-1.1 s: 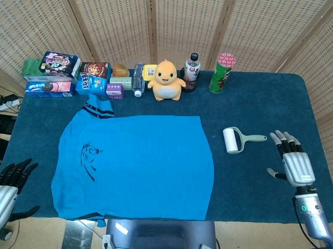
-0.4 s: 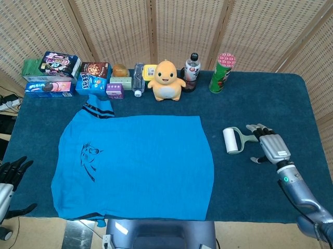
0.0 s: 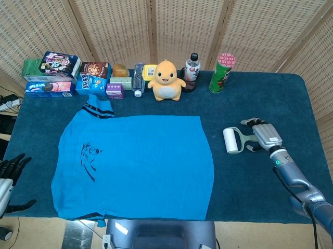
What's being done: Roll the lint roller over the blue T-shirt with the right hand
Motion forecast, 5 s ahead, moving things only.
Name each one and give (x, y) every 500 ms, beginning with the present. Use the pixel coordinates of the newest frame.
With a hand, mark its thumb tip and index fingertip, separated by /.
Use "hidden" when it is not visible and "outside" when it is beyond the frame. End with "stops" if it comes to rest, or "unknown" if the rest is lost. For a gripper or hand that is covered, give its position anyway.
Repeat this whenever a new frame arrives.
lint roller with pale green handle: (240, 140) (239, 141) (240, 142) (234, 144) (217, 137) (204, 137) (188, 146) (187, 147) (200, 143) (212, 140) (184, 138)
right robot hand: (247, 147)/(241, 122) (244, 147)/(239, 130) (245, 146)/(241, 132) (239, 147)/(234, 135) (223, 139)/(217, 128) (207, 139)/(202, 128) (190, 147)/(185, 137) (188, 149)/(184, 139) (201, 145)/(196, 135) (212, 142)/(207, 132) (184, 140)/(179, 129)

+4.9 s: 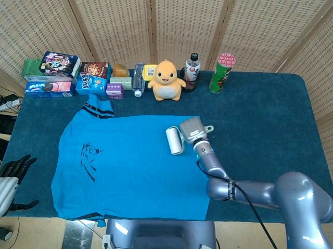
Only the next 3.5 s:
lint roller with pale green handle: (185, 137) (174, 147) (189, 144) (211, 140) (213, 135) (224, 131) (229, 136) (230, 135)
right robot hand: (186, 139)/(181, 128) (173, 148)/(168, 138) (189, 146)/(184, 136) (212, 143)/(207, 133) (215, 137)/(210, 126) (226, 133)/(220, 115) (232, 140)/(221, 110) (234, 141)/(221, 107)

